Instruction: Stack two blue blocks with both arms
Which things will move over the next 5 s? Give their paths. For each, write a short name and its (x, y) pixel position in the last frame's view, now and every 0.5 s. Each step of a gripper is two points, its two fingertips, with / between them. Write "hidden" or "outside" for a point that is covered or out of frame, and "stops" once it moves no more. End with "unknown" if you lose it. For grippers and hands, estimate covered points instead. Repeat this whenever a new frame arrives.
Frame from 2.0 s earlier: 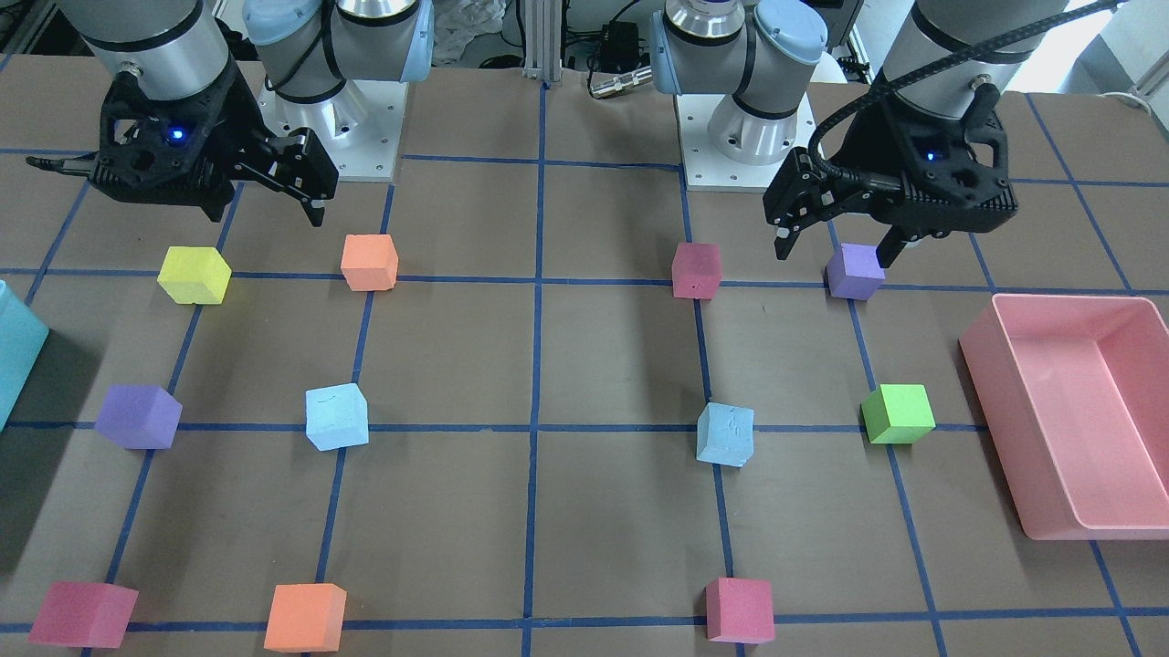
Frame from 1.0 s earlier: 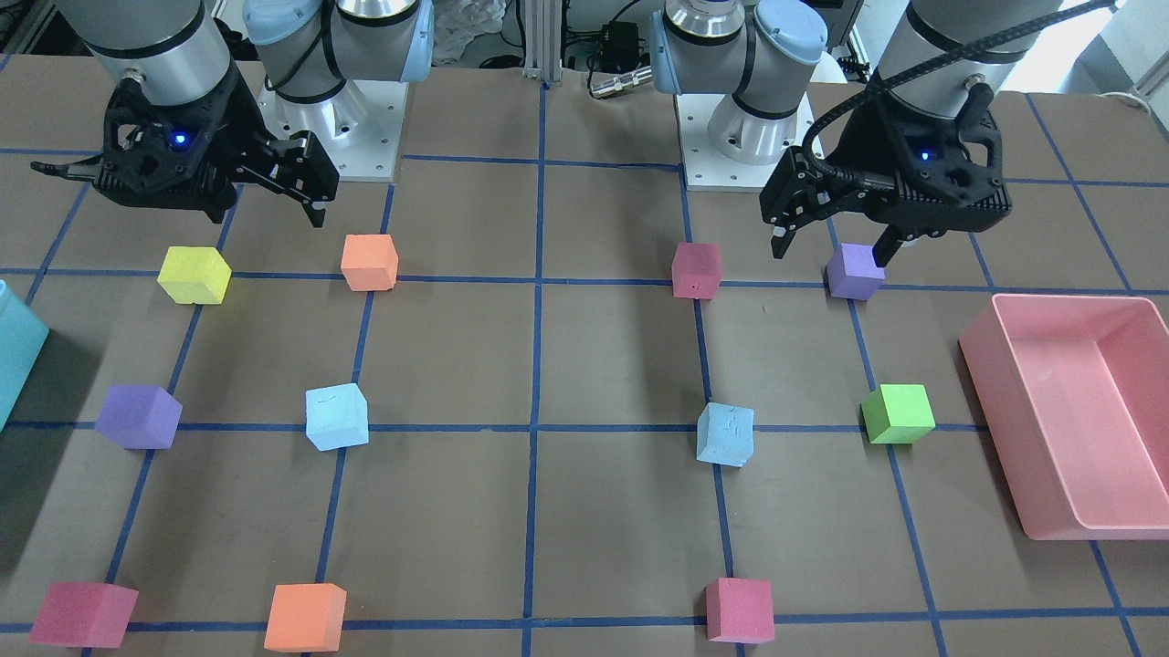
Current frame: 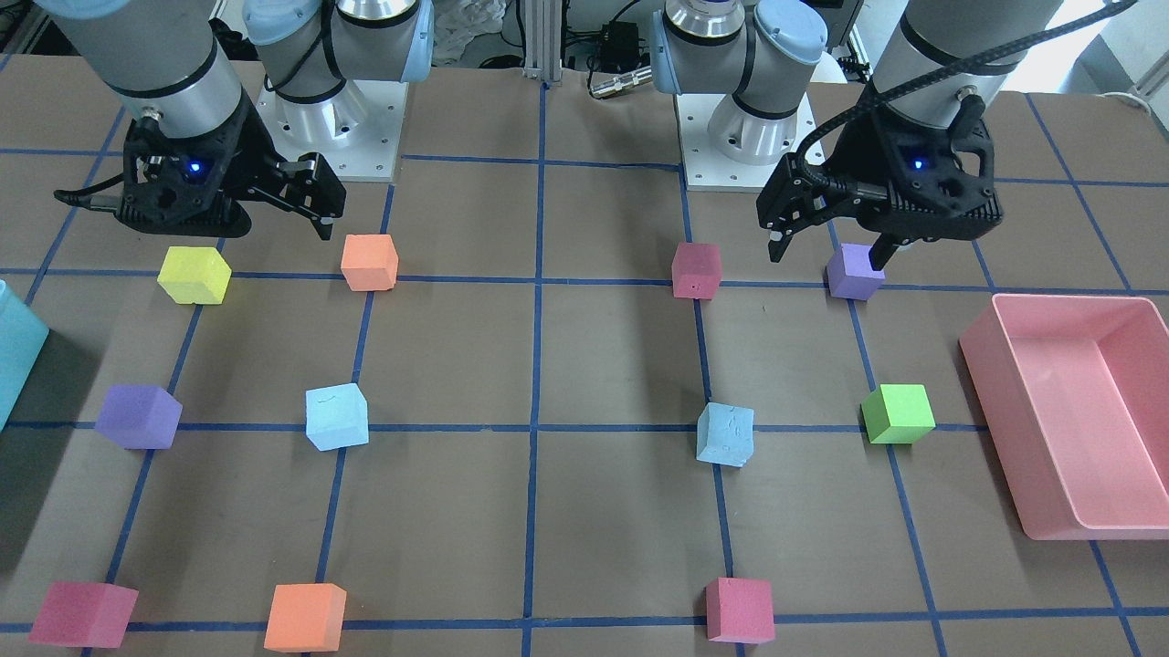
light blue block: (336, 416) (336, 416) (336, 416) (336, 416) (336, 416) (335, 410) (372, 388) (447, 351) (521, 314) (533, 310) (533, 309)
light blue block: (725, 434) (725, 434) (725, 434) (725, 434) (725, 434) (723, 434) (724, 434) (729, 432) (734, 431) (731, 413) (724, 389)
robot's left gripper: (867, 265)/(776, 258) (835, 333)/(752, 327) (784, 398)/(712, 392) (769, 419)/(701, 412) (762, 432)/(696, 426) (755, 437)/(691, 431) (741, 444)/(703, 440) (749, 444)/(710, 440) (757, 437)/(718, 434) (761, 430)/(722, 427) (758, 423)/(719, 419)
robot's right gripper: (325, 234)/(237, 230) (337, 321)/(253, 321) (357, 381)/(279, 393) (370, 400)/(300, 414) (372, 412)/(303, 426) (352, 422)/(308, 430) (395, 379)/(351, 379) (499, 326)/(460, 320) (541, 317)/(505, 314) (552, 316)/(517, 314) (560, 312)/(500, 309)

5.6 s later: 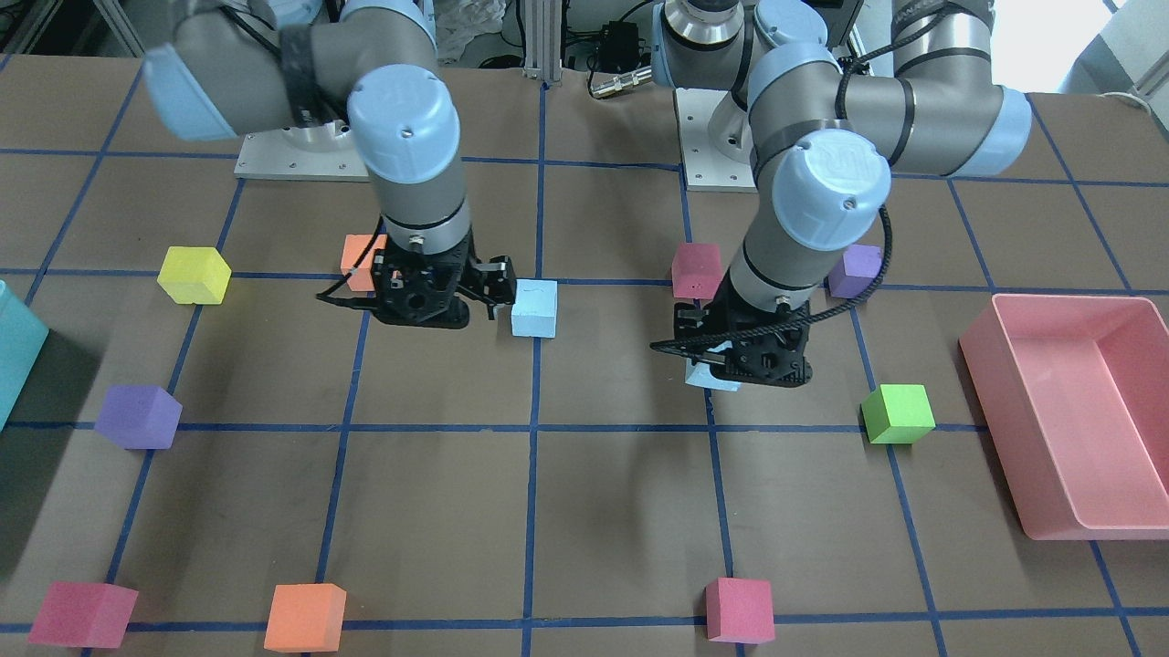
light blue block: (714, 360) (623, 318) (559, 290) (547, 289) (540, 287) stops
robot's left gripper: (737, 365)/(698, 361) (640, 320)/(600, 317) (576, 287)/(539, 286) (564, 293)/(529, 291) (558, 292)/(522, 292) (554, 291)/(519, 292) (561, 293)/(509, 294) (568, 297)/(501, 296) (667, 295)/(592, 287) (798, 268)/(712, 258) (839, 260)/(749, 247)
robot's right gripper: (493, 313)/(422, 308) (377, 297)/(291, 291) (321, 266)/(230, 260) (316, 238)/(224, 232) (316, 223)/(224, 216) (315, 219)/(224, 212) (315, 217)/(223, 210) (319, 210)/(228, 204) stops

